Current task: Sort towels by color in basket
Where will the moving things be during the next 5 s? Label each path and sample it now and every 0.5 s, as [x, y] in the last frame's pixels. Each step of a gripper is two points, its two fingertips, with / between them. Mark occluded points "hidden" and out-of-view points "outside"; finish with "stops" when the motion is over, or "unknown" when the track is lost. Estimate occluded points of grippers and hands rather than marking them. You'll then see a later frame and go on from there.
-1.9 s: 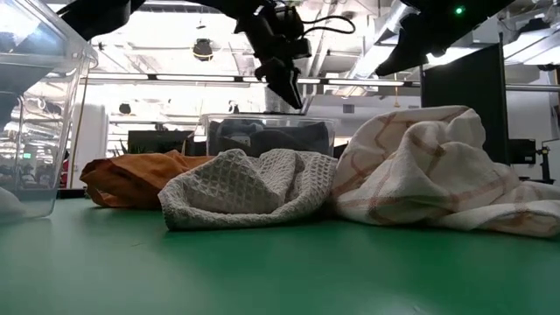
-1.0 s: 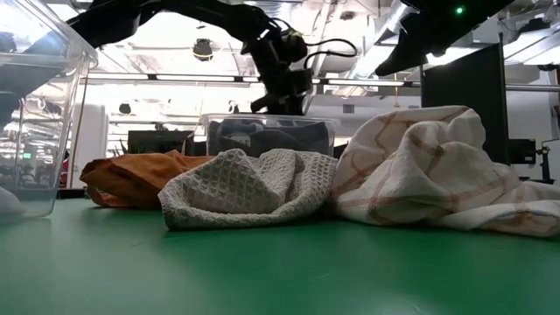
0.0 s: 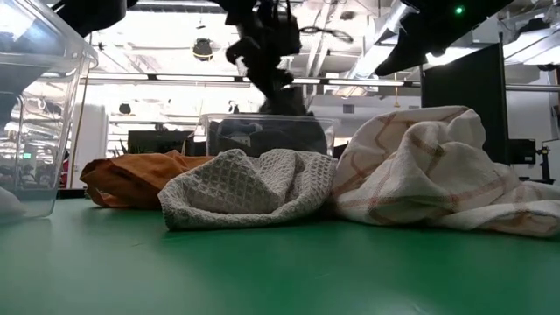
dark gray towel: [273, 136] [270, 145] stops
robot's left gripper: [277, 104]/[277, 103] [288, 153]/[288, 153] [282, 172]/[282, 172] [284, 169]/[280, 169] [282, 154]/[276, 152] [287, 125]/[282, 123] [281, 104]/[276, 99] [269, 96]/[264, 90] [261, 89]/[260, 86] [238, 142]/[239, 139] [241, 142]/[240, 140]
robot's right gripper: [375, 74]/[379, 73] [373, 71]/[377, 71] [374, 72]/[378, 72] [374, 70]/[377, 70] [373, 70]/[377, 70] [373, 70]/[377, 70] [375, 73]/[378, 74] [377, 73]/[380, 74] [374, 67]/[377, 68] [367, 57]/[371, 58] [367, 58]/[371, 59]

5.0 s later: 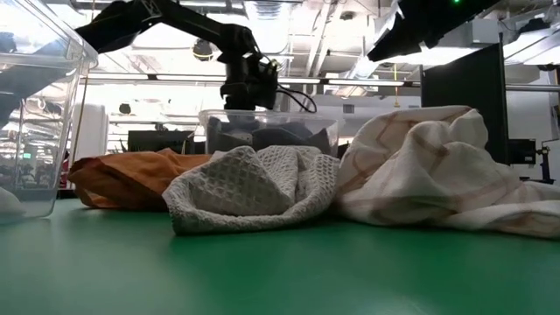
dark gray towel: [268, 147] [265, 138] [264, 131] [261, 147] [261, 145] [261, 146] [261, 144] [262, 141] [261, 143] stops
orange towel: [141, 179] [122, 179] stops
light gray waffle towel: [251, 191] [237, 194] stops
white plaid towel: [441, 175] [450, 174] stops
robot's left gripper: [241, 142]/[240, 140] [249, 128]/[249, 127] [255, 118]/[254, 118] [251, 130]/[250, 129] [259, 116]/[257, 116] [271, 144]/[261, 144] [269, 161]/[261, 162] [258, 114]/[252, 114] [251, 145]/[245, 147] [282, 96]/[277, 101] [291, 132]/[290, 133]

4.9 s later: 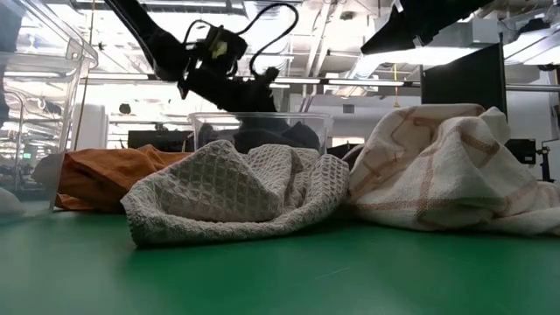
robot's left gripper: [291, 129]/[290, 130] [293, 104]/[293, 104] [283, 139]/[283, 139] [273, 145]/[273, 145] [287, 116]/[287, 116] [278, 160]/[278, 160] [295, 95]/[295, 95] [315, 59]/[315, 59] [289, 75]/[289, 75] [277, 62]/[277, 62] [216, 47]/[216, 47]
robot's right gripper: [361, 51]/[365, 53] [361, 49]/[364, 51] [360, 48]/[364, 50] [360, 47]/[363, 49] [359, 47]/[362, 48] [360, 47]/[362, 48] [360, 48]/[363, 50] [362, 53]/[365, 54] [359, 43]/[363, 48] [364, 11]/[368, 19] outside/[343, 7]

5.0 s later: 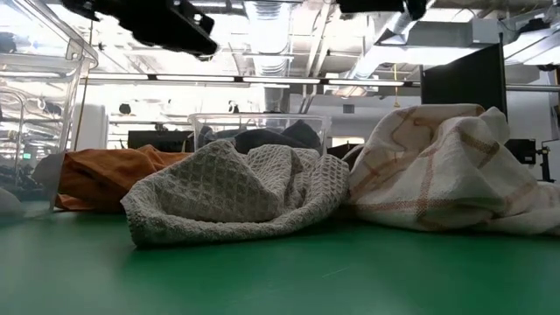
orange towel: [118, 179] [118, 179] [118, 179] [118, 179] [118, 179] [118, 179] [118, 179] [116, 181] [130, 159] [206, 83] [272, 58]
robot's left gripper: [216, 47]/[216, 47] [192, 41]/[188, 38] [204, 113]/[199, 110] [177, 147]/[170, 144] [178, 169]/[170, 168] [179, 118]/[167, 111] [165, 141]/[137, 136] [156, 174]/[130, 170] [140, 170]/[140, 170] [208, 56]/[207, 56] [260, 6]/[260, 6]
robot's right gripper: outside/[343, 7] [307, 3]/[313, 14] outside/[313, 6] [343, 31]/[354, 34] [349, 14]/[360, 17] [348, 11]/[360, 15] [348, 8]/[360, 12] stops

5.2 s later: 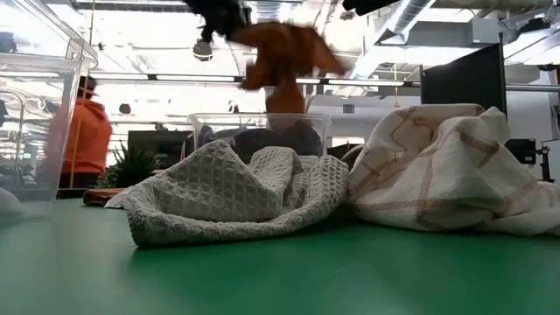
orange towel: [286, 68] [281, 90] [275, 112] [273, 120] [273, 119] [270, 129] [265, 133] [264, 127] [265, 132] [264, 135] [262, 137]
robot's left gripper: [267, 49]/[267, 49] [255, 128]/[255, 128] [249, 144]/[245, 145] [246, 109]/[235, 116] [247, 60]/[238, 67] [290, 103]/[282, 111] [269, 170]/[262, 173] [279, 112]/[274, 116] [283, 177]/[277, 180] [289, 125]/[283, 129] [295, 152]/[290, 156]
robot's right gripper: [346, 6]/[358, 11] [345, 6]/[357, 11] [343, 19]/[353, 18] [337, 25]/[347, 21] [348, 75]/[356, 68] [354, 70]/[362, 69] [366, 57]/[374, 57] [364, 56]/[373, 57] stops

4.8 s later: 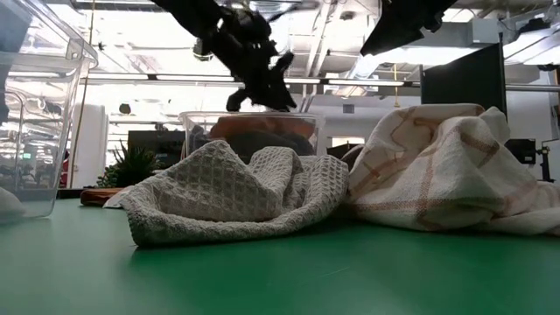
clear plastic bin: [252, 154] [252, 154] [252, 153] [252, 153] [253, 151] [250, 152] [247, 153] [241, 153] [240, 153] [235, 153] [231, 152]
dark gray towel: [252, 156] [252, 158] [252, 157] [252, 156] [252, 153] [249, 154] [247, 155] [240, 155] [239, 155] [235, 156] [230, 155]
orange towel: [263, 131] [261, 144] [262, 139] [263, 134] [264, 129] [262, 129] [256, 130] [251, 130] [250, 128] [245, 128] [242, 126]
rust towel with white tag: [115, 197] [115, 197] [115, 197] [115, 197] [115, 197] [114, 197] [112, 197] [106, 197] [104, 197] [99, 197] [92, 198]
robot's left gripper: [295, 109]/[291, 113] [295, 177]/[290, 181] [292, 101]/[289, 103] [283, 116]/[283, 116] [275, 167]/[275, 167] [282, 117]/[282, 117] [260, 150]/[260, 150] [252, 151]/[252, 151] [258, 126]/[258, 126] [229, 160]/[229, 160] [246, 134]/[246, 134]

